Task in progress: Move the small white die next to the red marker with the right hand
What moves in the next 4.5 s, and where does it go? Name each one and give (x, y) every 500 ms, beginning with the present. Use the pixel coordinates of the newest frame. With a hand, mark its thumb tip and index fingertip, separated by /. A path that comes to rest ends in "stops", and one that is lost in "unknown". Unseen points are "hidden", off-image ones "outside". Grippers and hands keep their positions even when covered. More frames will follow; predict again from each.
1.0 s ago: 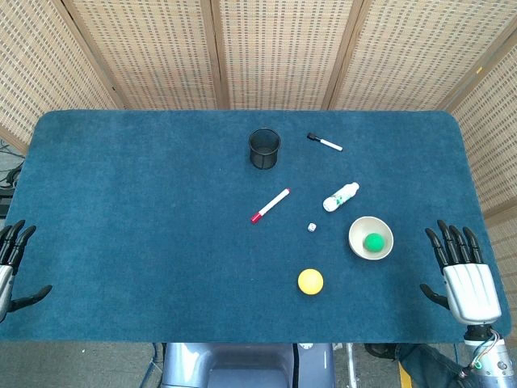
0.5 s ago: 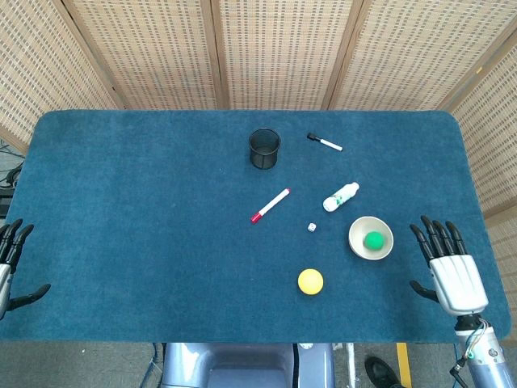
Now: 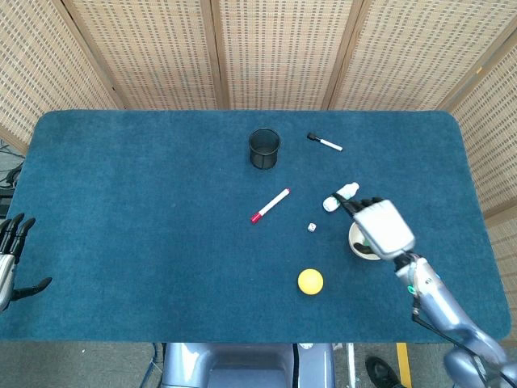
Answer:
small white die: (312, 227) (312, 227) (312, 227) (312, 227) hidden hidden (305, 226) (294, 215) (291, 208) (277, 219)
right robot hand: (355, 245)/(334, 195) (313, 233)/(303, 209) (317, 232)/(311, 218) (314, 231)/(308, 222) (313, 231)/(306, 221) (313, 231)/(308, 223) (308, 230)/(301, 221) (297, 221)/(290, 205) (303, 214)/(290, 180) (314, 220)/(297, 173)

